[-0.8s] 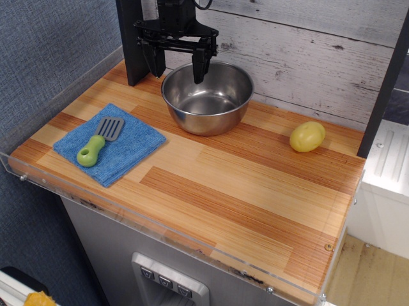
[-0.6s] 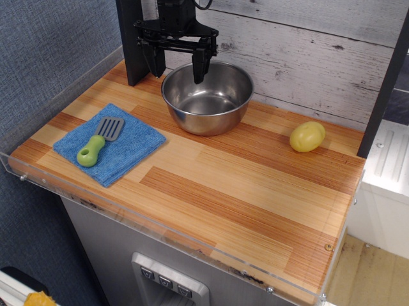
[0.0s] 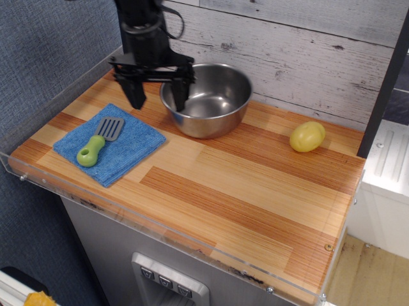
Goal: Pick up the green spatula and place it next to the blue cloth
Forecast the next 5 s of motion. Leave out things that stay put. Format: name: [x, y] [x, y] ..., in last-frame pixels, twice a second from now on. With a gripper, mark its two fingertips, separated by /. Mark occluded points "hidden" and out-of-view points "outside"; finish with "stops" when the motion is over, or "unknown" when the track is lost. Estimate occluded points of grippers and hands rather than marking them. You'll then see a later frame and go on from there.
green-handled gray spatula: [100, 141] [100, 141] [100, 141] [100, 141] [100, 141] [100, 141] [100, 141] [99, 144] [99, 148] [108, 143] [124, 136]
black robot gripper: [138, 108]/[180, 111] [122, 102]/[164, 104] [110, 110]/[148, 114] [98, 118]/[132, 124] [91, 128]/[125, 135] [84, 139]/[117, 147] [82, 143]/[114, 152] [81, 145]/[113, 155] [82, 148]/[110, 157] [95, 144]/[118, 151] [112, 137]/[135, 144]

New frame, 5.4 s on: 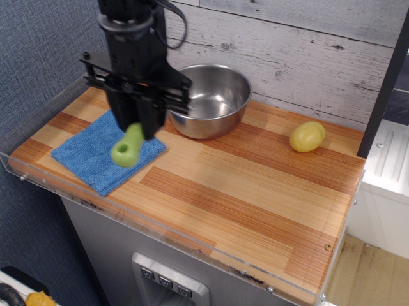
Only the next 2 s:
green-handled gray spatula: [136, 129] [226, 195] [242, 191] [235, 191] [235, 191]
black robot gripper: [127, 131]/[149, 138] [216, 198]/[238, 205] [233, 194]/[252, 201] [198, 162]/[242, 177] [157, 132]/[203, 138]

